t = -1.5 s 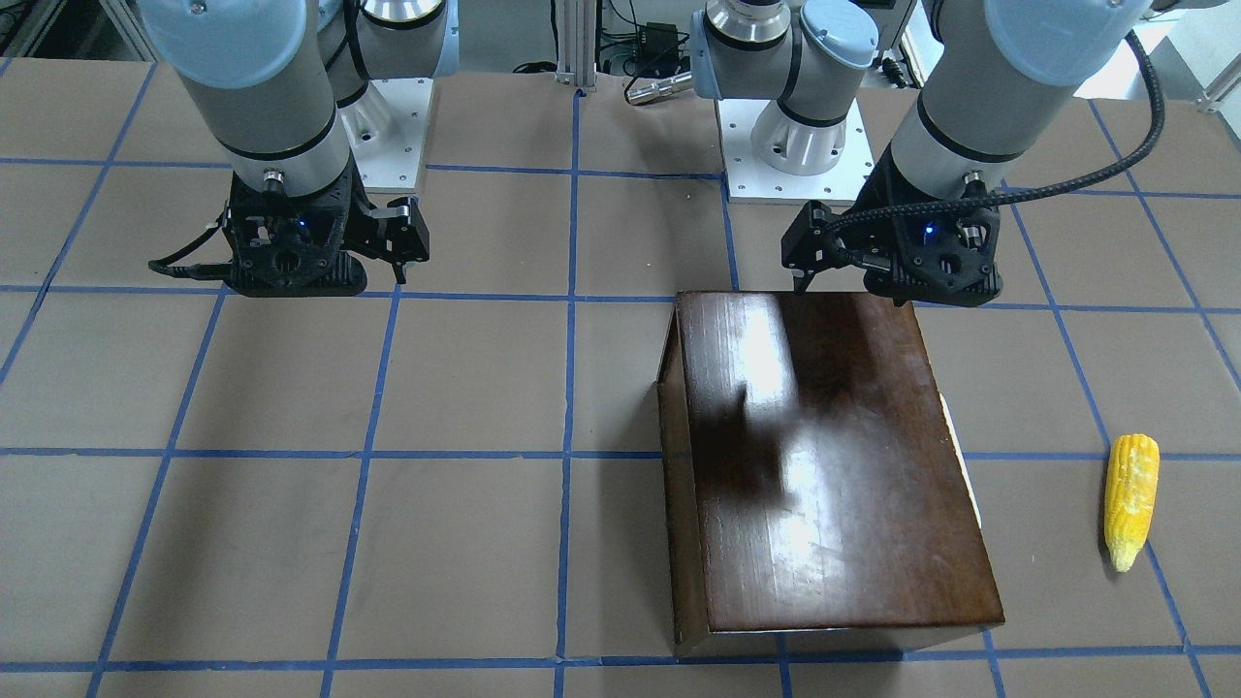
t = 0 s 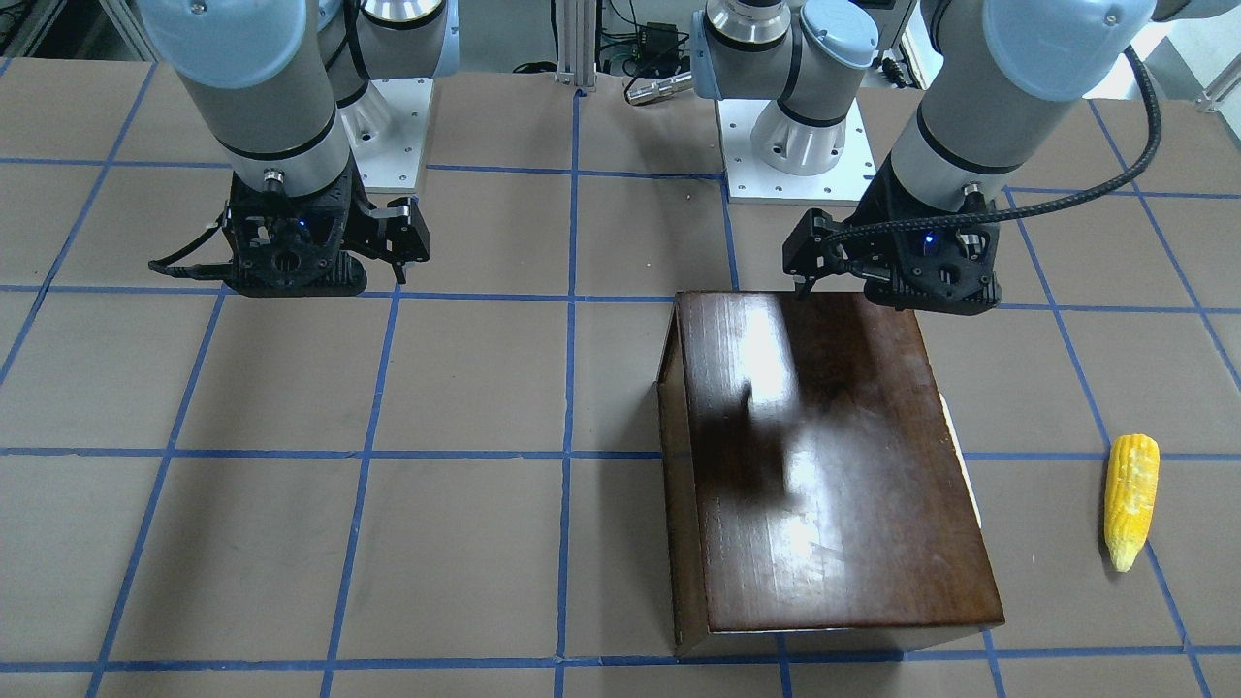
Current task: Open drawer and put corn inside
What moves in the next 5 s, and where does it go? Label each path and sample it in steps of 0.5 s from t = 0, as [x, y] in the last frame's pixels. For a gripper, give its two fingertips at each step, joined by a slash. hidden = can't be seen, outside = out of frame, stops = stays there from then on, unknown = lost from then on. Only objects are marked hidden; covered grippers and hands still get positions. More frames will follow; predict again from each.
robot's left gripper: [890, 304]/[800, 294] [889, 307]/[800, 297] [888, 307]/[799, 296] [897, 313]/[808, 304] [955, 323]/[867, 321] [1029, 336]/[944, 337] [1092, 358]/[1013, 357] [1111, 384]/[1036, 376] [1090, 420]/[1020, 408] [1053, 443]/[991, 430] [1016, 448]/[961, 436]

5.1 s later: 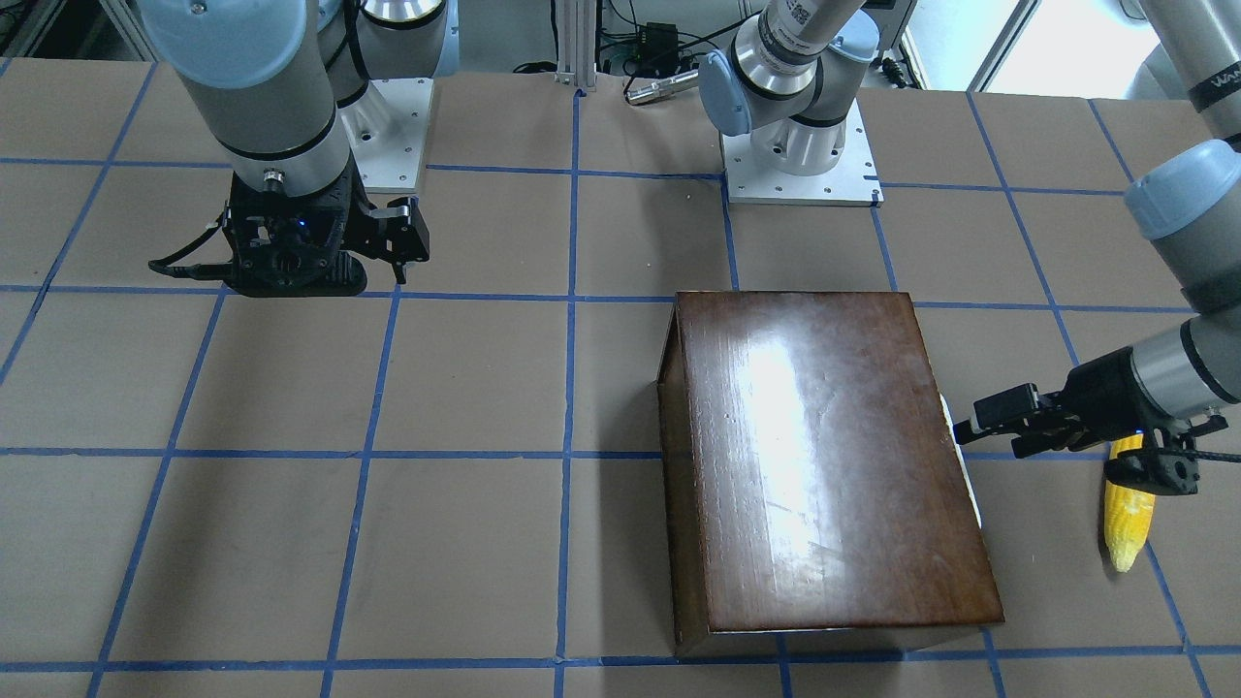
wooden drawer: [954, 465] [954, 465] [954, 465] [954, 465] [954, 465] [954, 465] [959, 465] [965, 465] [973, 465] [988, 465] [996, 467]
robot's left gripper: [1008, 450]/[954, 437] [994, 456]/[943, 443] [985, 460]/[936, 448] [979, 462]/[931, 450] [971, 467]/[925, 455] [971, 471]/[925, 457] [977, 474]/[930, 460] [986, 475]/[937, 460] [1013, 472]/[962, 458] [1038, 469]/[986, 456] [1063, 475]/[1006, 460]

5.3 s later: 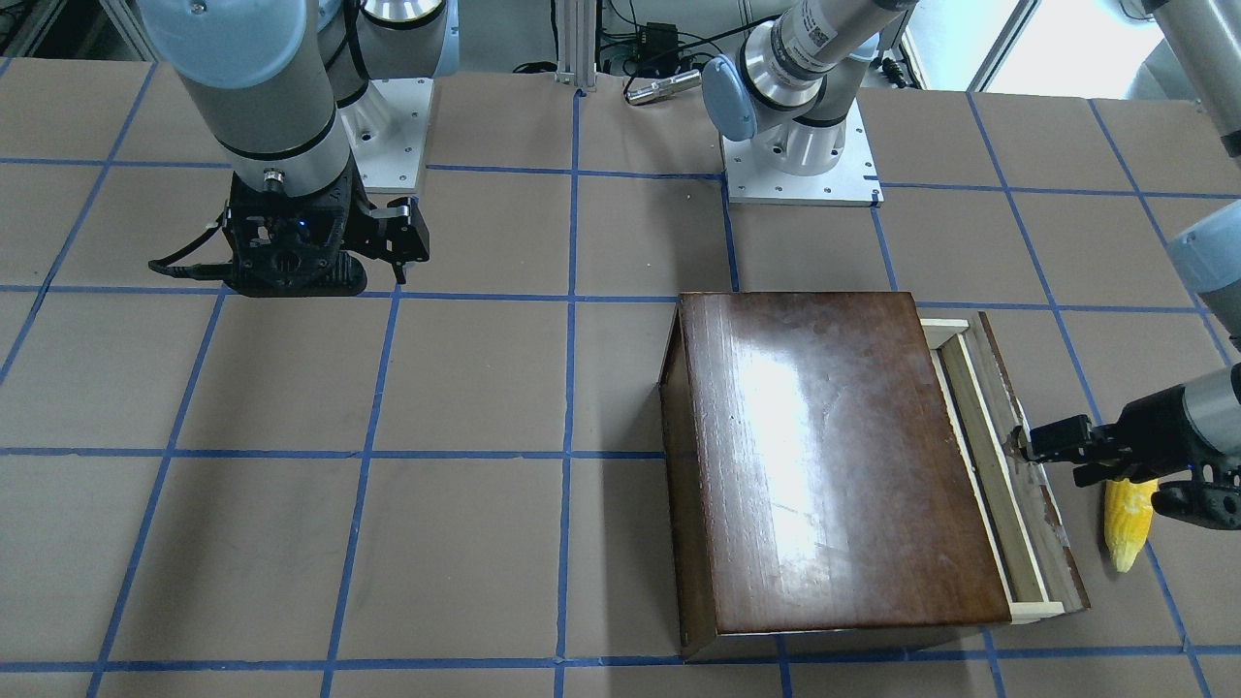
wooden drawer: [1001, 467] [1008, 468] [1016, 469] stops
robot's left gripper: [1071, 478]/[1014, 463] [1090, 481]/[1032, 465] [1104, 480]/[1045, 464] [1115, 483]/[1056, 466] [1126, 485]/[1065, 468] [1142, 477]/[1079, 461] [1198, 464]/[1127, 444] [1230, 463]/[1156, 432] [1197, 470]/[1129, 434] [1174, 476]/[1110, 439] [1162, 482]/[1100, 446]

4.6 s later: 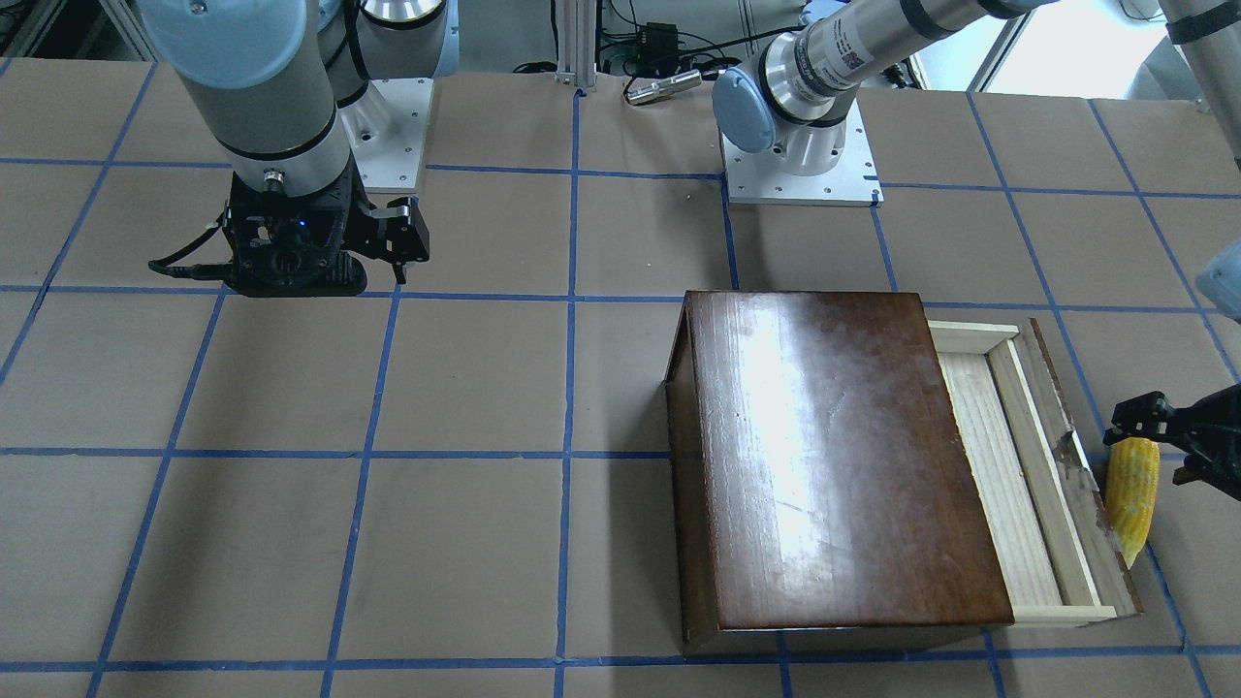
yellow corn cob: [1130, 500] [1130, 500] [1130, 500] [1157, 498] [1191, 496] [1186, 488] [1150, 477] [1093, 477] [1032, 483] [1010, 486] [1004, 487]
robot's left gripper: [1171, 477]/[1107, 440] [1162, 484]/[1100, 447] [1154, 489]/[1104, 461] [1152, 485]/[1124, 470] [1198, 481]/[1166, 467] [1209, 441]/[1186, 434] [1165, 427]/[1142, 423] [1074, 439]/[1053, 436] [1022, 447]/[1002, 445] [1002, 449]/[984, 447] [993, 454]/[976, 451]

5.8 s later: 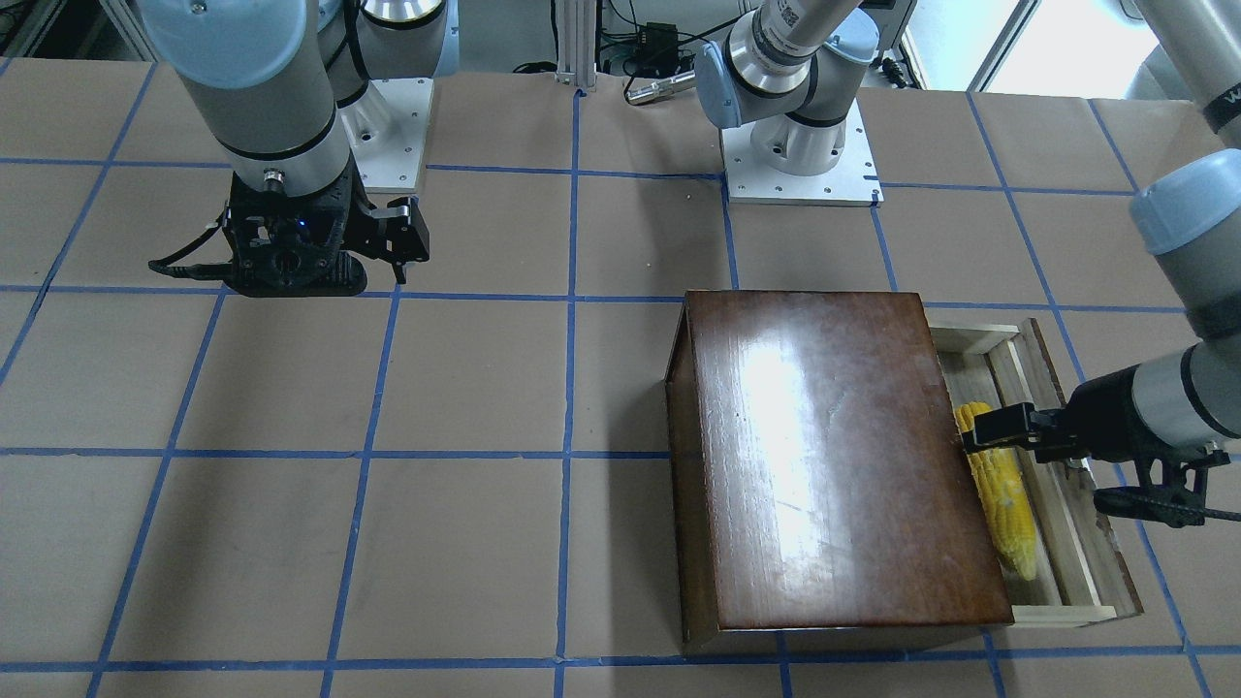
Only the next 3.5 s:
robot's left gripper: [1030, 454]/[964, 445] [1066, 440]/[992, 430] [1090, 404]/[1009, 398] [1018, 366]/[923, 358] [930, 330]/[839, 321] [873, 315]/[785, 304] [876, 295]/[788, 285] [880, 293]/[792, 284]

